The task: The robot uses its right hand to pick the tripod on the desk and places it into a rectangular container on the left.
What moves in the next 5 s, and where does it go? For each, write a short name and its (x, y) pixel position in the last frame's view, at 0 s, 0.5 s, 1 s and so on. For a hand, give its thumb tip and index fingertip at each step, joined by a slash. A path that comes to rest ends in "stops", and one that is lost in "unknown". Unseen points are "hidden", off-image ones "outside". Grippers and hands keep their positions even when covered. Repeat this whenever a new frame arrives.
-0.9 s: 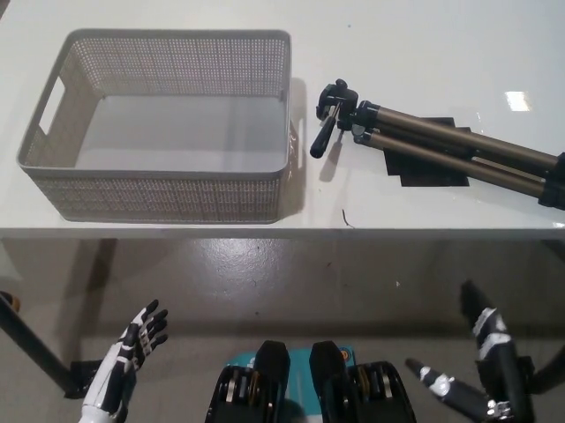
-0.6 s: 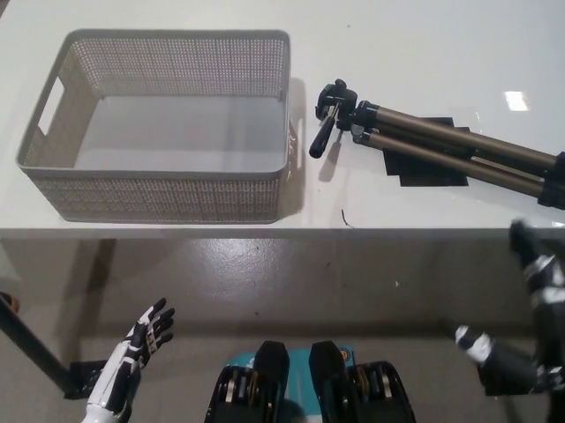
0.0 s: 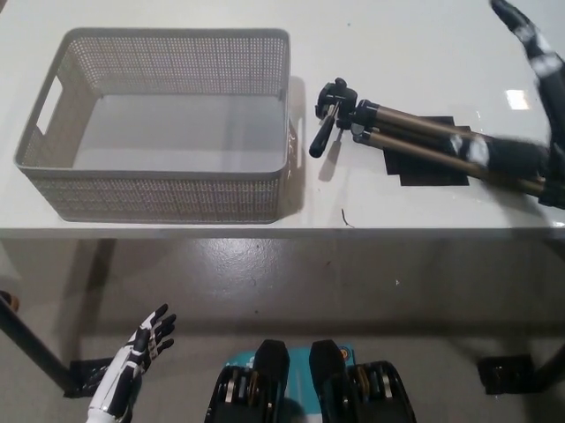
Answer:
bronze and black tripod: (457, 148) (458, 148) (461, 147) (460, 147) (456, 149) (462, 146) (474, 117) (471, 79) (441, 30) (351, 5) (219, 48)
left robot hand: (146, 330)/(167, 306) (148, 335)/(169, 311) (154, 344)/(175, 319) (158, 347)/(179, 321) (159, 340)/(182, 313) (157, 335)/(180, 307) (155, 336)/(178, 307) (154, 338)/(177, 308) (154, 346)/(177, 317) (155, 357)/(178, 329) (168, 342)/(192, 316)
right robot hand: (429, 142)/(493, 1) (395, 106)/(420, 12) (417, 150)/(426, 73) (428, 173)/(422, 114) (421, 165)/(417, 121) (430, 157)/(438, 111) (438, 107)/(446, 70) (434, 53)/(439, 25) outside outside (154, 31)/(150, 4)

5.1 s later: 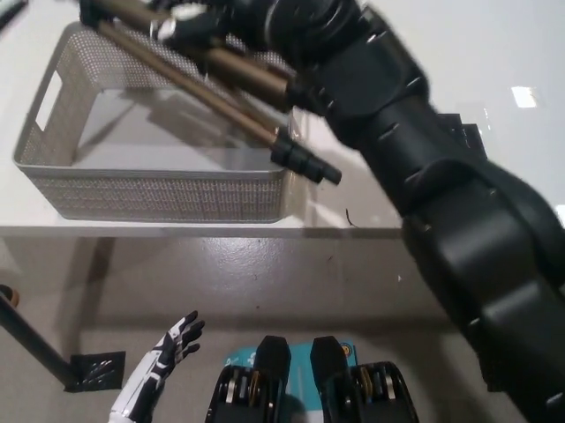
bronze and black tripod: (191, 60) (207, 117) (210, 129) stops
left robot hand: (171, 338)/(196, 312) (188, 337)/(214, 311) (194, 347)/(219, 322) (194, 355)/(219, 329) (193, 356)/(218, 332) (193, 347)/(218, 323) (181, 303)/(205, 278) (181, 295)/(205, 270) (182, 289)/(206, 264) (179, 289)/(203, 263) (173, 294)/(197, 269)
right robot hand: (154, 31)/(150, 4) (196, 98)/(202, 42) (209, 32)/(219, 10) (296, 8)/(327, 0) (449, 145)/(489, 52) (547, 307)/(563, 229) (413, 346)/(466, 254) (387, 358)/(425, 279) (378, 357)/(413, 279) (374, 360)/(409, 281) (369, 360)/(402, 279)

